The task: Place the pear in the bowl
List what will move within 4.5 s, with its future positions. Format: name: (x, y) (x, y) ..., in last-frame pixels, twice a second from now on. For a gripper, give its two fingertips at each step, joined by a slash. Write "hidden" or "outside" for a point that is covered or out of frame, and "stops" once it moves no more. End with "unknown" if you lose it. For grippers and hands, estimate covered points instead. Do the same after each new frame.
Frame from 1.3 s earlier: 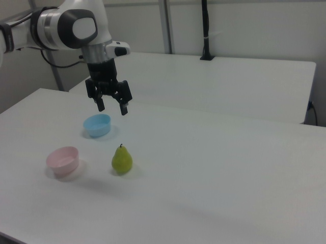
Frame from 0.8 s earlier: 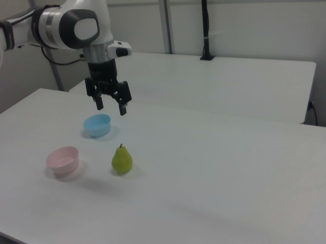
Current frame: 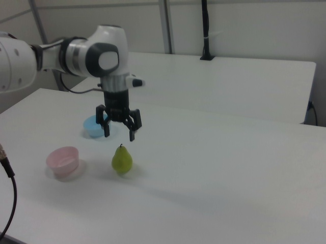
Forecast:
green pear: (122, 160) (122, 161) (121, 162) (114, 140) (105, 123) (82, 133) (59, 143) (60, 148) (60, 152) (61, 156)
gripper: (132, 140)/(109, 137) (132, 157)/(110, 154) (133, 164)/(113, 163) (131, 153)/(113, 152) (116, 124)/(99, 122) (74, 123)/(58, 122) (70, 145)/(53, 145) (72, 154)/(54, 154) (73, 143)/(52, 143) (91, 116)/(70, 114)

